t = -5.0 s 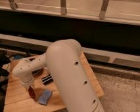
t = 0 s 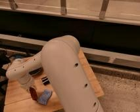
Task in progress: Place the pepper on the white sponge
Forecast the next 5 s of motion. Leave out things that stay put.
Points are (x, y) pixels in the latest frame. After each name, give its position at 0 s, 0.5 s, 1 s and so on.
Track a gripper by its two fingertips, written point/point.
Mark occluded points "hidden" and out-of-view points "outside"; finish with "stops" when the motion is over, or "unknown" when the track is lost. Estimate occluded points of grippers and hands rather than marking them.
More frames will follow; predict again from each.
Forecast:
dark red pepper: (33, 94) (35, 94) (36, 95) (37, 95) (38, 95) (39, 95) (40, 96) (41, 96) (42, 96) (44, 96) (45, 97)
robot's right gripper: (32, 92)/(35, 90) (35, 91)/(38, 89) (38, 91)/(41, 89) (39, 92)/(42, 90) (39, 92)/(42, 90) (42, 93)/(45, 91) (40, 93)/(43, 91) (41, 93)/(44, 91) (43, 93)/(46, 92) stops

